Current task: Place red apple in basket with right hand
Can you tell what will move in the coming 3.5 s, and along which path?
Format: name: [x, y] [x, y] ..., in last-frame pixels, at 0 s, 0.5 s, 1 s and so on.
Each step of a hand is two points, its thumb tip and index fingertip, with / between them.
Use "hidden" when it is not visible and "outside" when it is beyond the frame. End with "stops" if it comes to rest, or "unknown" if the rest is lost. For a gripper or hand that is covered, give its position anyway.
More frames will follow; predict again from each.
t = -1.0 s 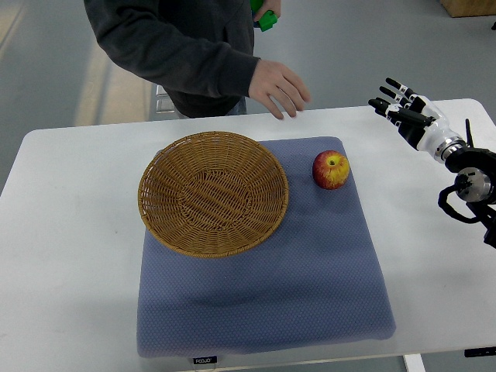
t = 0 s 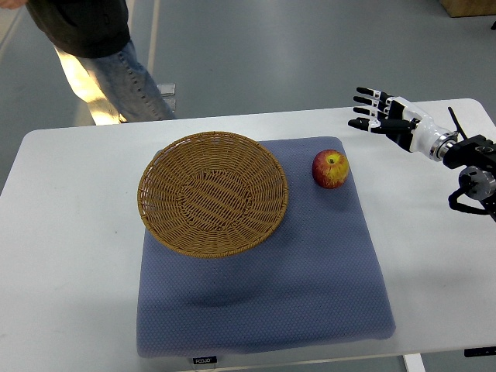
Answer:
red apple: [331, 170] [331, 170] [331, 170] [331, 170] [320, 158] [263, 149] [220, 182] [215, 193]
black and white robot hand: [349, 123]/[357, 90] [338, 156]/[332, 114] [333, 176]/[322, 132] [332, 184]/[319, 140] [319, 173]/[307, 138] [265, 165]/[248, 130] [226, 198]/[200, 166] [240, 162]/[221, 116]

